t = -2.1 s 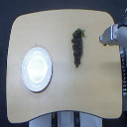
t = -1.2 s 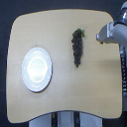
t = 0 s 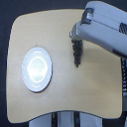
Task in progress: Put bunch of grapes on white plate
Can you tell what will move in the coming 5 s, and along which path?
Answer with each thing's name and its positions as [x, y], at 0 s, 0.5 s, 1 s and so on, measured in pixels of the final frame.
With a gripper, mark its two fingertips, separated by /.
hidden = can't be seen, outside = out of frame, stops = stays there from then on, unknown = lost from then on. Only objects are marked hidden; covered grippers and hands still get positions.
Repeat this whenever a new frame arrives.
bunch of dark grapes: [78, 47] [78, 47] [78, 47] [78, 47] [78, 47] [78, 47] [78, 47] [78, 47] [78, 47] [78, 45] [76, 42]
robot gripper: [76, 40]/[93, 41] [70, 39]/[88, 41] [70, 39]/[87, 41] [70, 39]/[87, 41] [71, 39]/[86, 41] [71, 40]/[86, 41] [73, 37]/[84, 39] [75, 37]/[81, 37] [76, 36]/[81, 37] [76, 35]/[80, 36] [74, 34]/[78, 35]

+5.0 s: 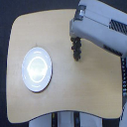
bunch of dark grapes: [76, 42] [72, 38] [61, 40] [49, 48] [40, 57] [37, 63] [35, 68] [34, 72] [33, 72] [33, 72] [33, 71]
robot gripper: [74, 34]/[78, 35] [69, 31]/[73, 32] [58, 33]/[62, 34] [46, 41]/[50, 41] [36, 51]/[40, 51] [34, 57]/[38, 57] [32, 63]/[36, 63] [30, 67]/[35, 66] [30, 67]/[35, 66] [29, 67]/[36, 66] [28, 67]/[38, 66]

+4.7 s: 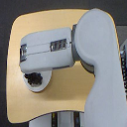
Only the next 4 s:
bunch of dark grapes: [33, 72] [32, 71] [32, 70] stops
robot gripper: [29, 67]/[36, 66] [27, 66]/[39, 65] [25, 66]/[41, 65] [24, 59]/[41, 58] [24, 51]/[42, 51] [30, 45]/[49, 45] [46, 43]/[64, 44] [65, 40]/[83, 42] [81, 38]/[99, 40]

